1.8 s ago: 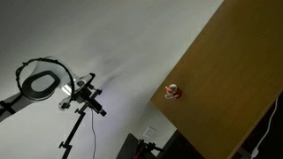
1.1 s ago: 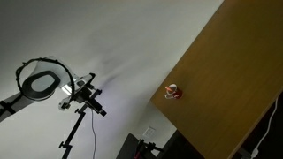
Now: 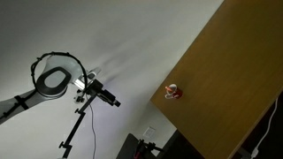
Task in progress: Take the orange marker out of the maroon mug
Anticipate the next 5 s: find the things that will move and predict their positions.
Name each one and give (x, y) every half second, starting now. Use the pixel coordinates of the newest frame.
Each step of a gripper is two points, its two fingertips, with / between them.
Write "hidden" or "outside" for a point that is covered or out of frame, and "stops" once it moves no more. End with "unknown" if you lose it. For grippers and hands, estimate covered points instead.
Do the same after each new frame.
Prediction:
gripper: (119, 105)/(113, 104) (130, 97)/(124, 97) (139, 89)/(130, 90) (143, 85)/(132, 88) (142, 83)/(129, 88) (138, 82)/(125, 88) (136, 80)/(124, 88) (131, 79)/(121, 89) (136, 79)/(128, 90) (145, 77)/(138, 88) (152, 79)/(145, 89)

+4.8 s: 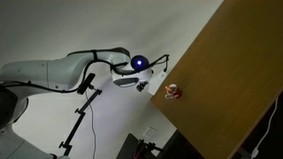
gripper: (149, 78)/(142, 88) (155, 82)/(148, 92) (155, 87)/(148, 96) (155, 87)/(148, 96) (159, 86)/(153, 95) (163, 87)/(158, 96) (166, 85)/(161, 95) (167, 84)/(162, 93) (168, 84)/(164, 91) stops

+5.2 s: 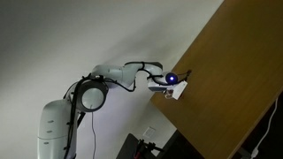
orange marker: (172, 91) (173, 91) (173, 91) hidden hidden hidden (172, 82) (180, 81) (190, 83) (196, 87) (200, 89)
gripper: (167, 87)/(166, 89) (167, 87)/(166, 89) (167, 86)/(166, 88) (166, 83)/(164, 84) (162, 80)/(161, 82) (158, 78)/(157, 80) (163, 76)/(162, 78) (173, 74)/(172, 76) (185, 75)/(183, 77) (191, 79)/(189, 81) (195, 83)/(193, 84)

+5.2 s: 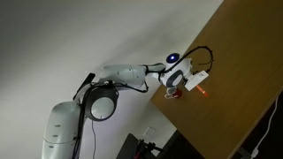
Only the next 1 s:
orange marker: (201, 90) (202, 92) (199, 95)
gripper: (196, 83)/(194, 85) (198, 81)/(193, 85) (197, 75)/(188, 84)

